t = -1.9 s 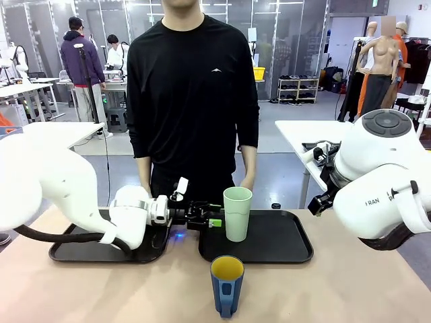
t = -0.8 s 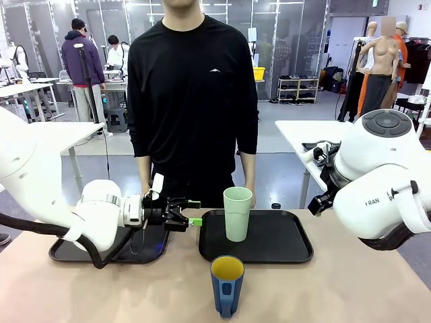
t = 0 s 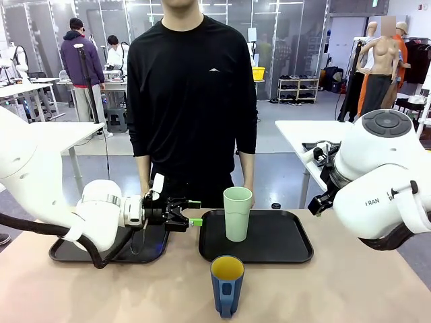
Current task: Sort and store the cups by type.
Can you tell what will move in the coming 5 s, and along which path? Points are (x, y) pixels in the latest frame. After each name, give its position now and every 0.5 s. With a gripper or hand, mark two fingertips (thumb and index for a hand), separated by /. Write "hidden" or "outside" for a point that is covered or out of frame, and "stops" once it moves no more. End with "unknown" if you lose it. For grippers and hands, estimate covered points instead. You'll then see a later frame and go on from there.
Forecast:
hand on the left: (151, 205)/(147, 215) (150, 205)/(147, 215) (149, 207)/(146, 216) (149, 208)/(145, 217) (148, 208)/(145, 217) (146, 208)/(142, 217) (139, 208)/(136, 217) (134, 208)/(131, 217) (138, 209)/(135, 217) (143, 210)/(140, 219) (143, 210)/(140, 219)
hand on the right: (245, 204)/(247, 213) (244, 204)/(246, 213) (243, 204)/(245, 213) (243, 186)/(245, 193) (244, 96)/(246, 92) (226, 99)/(235, 111) (204, 164)/(220, 199) (202, 174)/(219, 208) (206, 182)/(222, 216) (208, 187)/(223, 221) (208, 185)/(222, 219)
robot's left gripper: (202, 220)/(200, 203) (178, 218)/(177, 200) (131, 228)/(135, 208) (88, 240)/(89, 219) (70, 235)/(66, 218) (66, 240)/(62, 225) stops

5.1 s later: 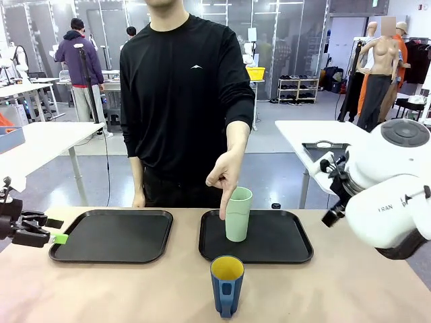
hand on the right: (207, 184)/(222, 219) (207, 179)/(222, 213) (207, 177)/(221, 210) (207, 176)/(220, 210) (209, 178)/(222, 211) (209, 178)/(222, 211) (209, 179)/(222, 213) (210, 179)/(223, 212) (211, 178)/(224, 211) stops
robot's right gripper: (353, 206)/(331, 223) (355, 216)/(340, 237) (357, 215)/(342, 237) (360, 225)/(351, 247) (371, 244)/(370, 269) (366, 255)/(371, 283) (354, 262)/(366, 292) (345, 262)/(359, 292) (340, 260)/(355, 290) (342, 261)/(356, 290) (308, 265)/(324, 294)

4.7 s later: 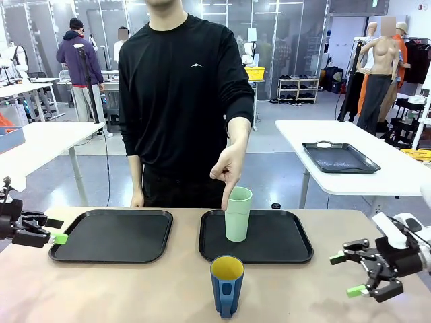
blue mug with yellow interior: (227, 285) (227, 285) (227, 285) (227, 285) (227, 285) (227, 285) (227, 285) (224, 283) (213, 275) (172, 243) (153, 228)
hand on the right: (212, 177)/(224, 209) (211, 175)/(223, 208) (211, 175)/(223, 208) (212, 176)/(223, 208) (213, 176)/(224, 209) (213, 176)/(224, 209) (213, 176)/(224, 209) (216, 180)/(226, 208) (230, 196)/(234, 205) (233, 198)/(236, 208) (235, 200)/(238, 210)
robot's right gripper: (332, 264)/(348, 293) (291, 265)/(307, 295) (263, 267)/(278, 296) (243, 268)/(255, 297) (232, 272)/(243, 301) (222, 272)/(232, 300) (214, 274)/(222, 298) (213, 278)/(217, 292) (205, 266)/(211, 288) (167, 237)/(164, 258) (148, 211)/(140, 229)

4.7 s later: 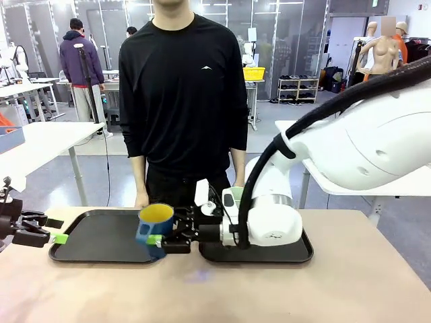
blue mug with yellow interior: (156, 230) (151, 227) (146, 223) (134, 219) (119, 214) (112, 214) (112, 218) (113, 221) stops
robot's right gripper: (154, 220)/(148, 239) (150, 214)/(142, 233) (150, 215)/(142, 234) (135, 204)/(125, 220) (120, 201)/(107, 215) (118, 200)/(104, 211) (117, 205)/(103, 217) (120, 209)/(106, 221) (122, 211)/(106, 224) (124, 212)/(106, 226) (128, 214)/(109, 228)

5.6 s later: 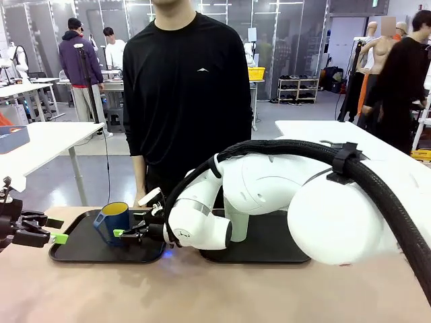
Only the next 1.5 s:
robot's right gripper: (135, 215)/(117, 229) (142, 214)/(123, 228) stops

